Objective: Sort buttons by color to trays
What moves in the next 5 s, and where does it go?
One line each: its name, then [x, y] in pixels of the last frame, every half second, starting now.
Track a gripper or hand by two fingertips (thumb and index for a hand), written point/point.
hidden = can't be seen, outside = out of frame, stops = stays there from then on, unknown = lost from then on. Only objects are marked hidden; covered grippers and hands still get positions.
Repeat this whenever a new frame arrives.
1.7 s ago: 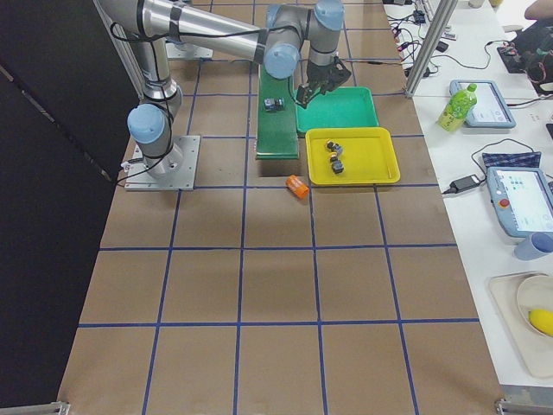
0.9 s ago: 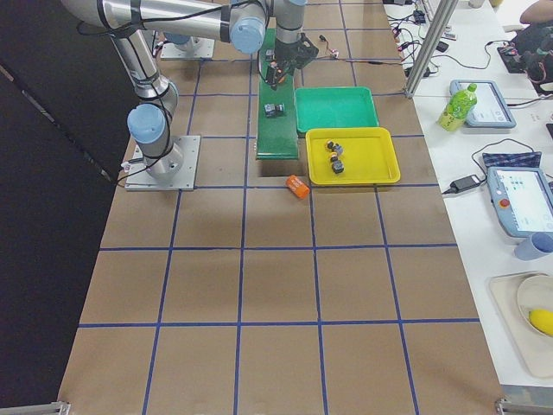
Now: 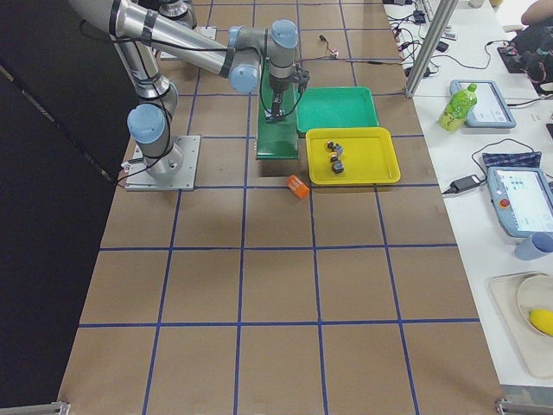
dark push button with green cap: [274, 115] [277, 116] [279, 117] [282, 117] [305, 113] [329, 108] [331, 110] [330, 113] stops
plain orange cylinder: hidden hidden hidden hidden hidden [276, 91] [276, 93] [276, 96] [276, 98] [276, 101] [276, 103]
robot's right gripper: [279, 100]/[275, 117] [278, 108]/[275, 125] [271, 115]/[268, 129] [275, 117]/[274, 124] [312, 104]/[311, 112] [327, 107]/[327, 115] [325, 98]/[325, 115] [306, 78]/[307, 95] [292, 72]/[292, 89] stops

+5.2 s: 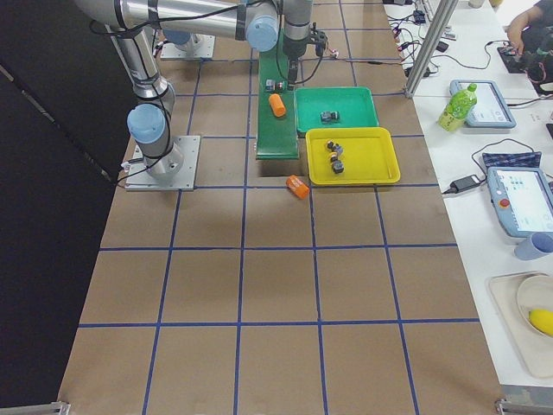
dark push button with green cap: [275, 86] [275, 88] [275, 91] [275, 93] [275, 95] [275, 98] [277, 99] [279, 99] [281, 99] [291, 100] [307, 102]
plain orange cylinder: [276, 105] [276, 108] [277, 111] [277, 113] [277, 116] [277, 119] [277, 122] [277, 126] [277, 129] [277, 132] [277, 135]
person's hand: [521, 47]/[518, 54] [522, 50]/[525, 55] [521, 51]/[527, 54] [518, 46]/[520, 51] [516, 42]/[512, 47] [513, 36]/[510, 41] outside outside outside outside outside
robot's right gripper: [291, 73]/[290, 90] [290, 71]/[289, 88] [287, 73]/[286, 90] [286, 73]/[286, 90] [285, 75]/[286, 92] [284, 79]/[284, 95] [278, 88]/[277, 103] [273, 97]/[272, 111] [273, 103]/[272, 109] [296, 91]/[295, 97] [325, 90]/[325, 96]

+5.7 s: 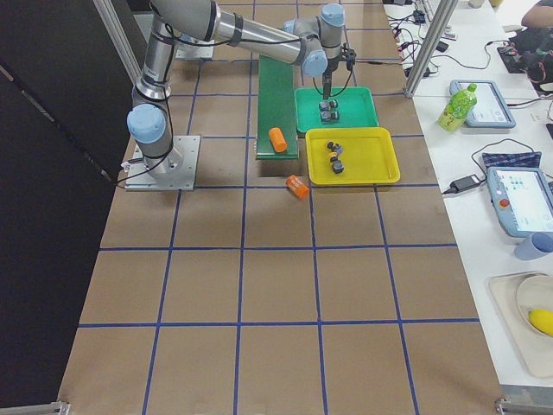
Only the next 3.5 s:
plain orange cylinder: [277, 139] [277, 143] [278, 150] [280, 167] [281, 183] [279, 188] [276, 189] [273, 190]
robot's right gripper: [326, 85]/[326, 100] [310, 66]/[309, 81] [286, 54]/[285, 69] [279, 58]/[277, 74] [282, 64]/[278, 81] [279, 61]/[275, 78] stops

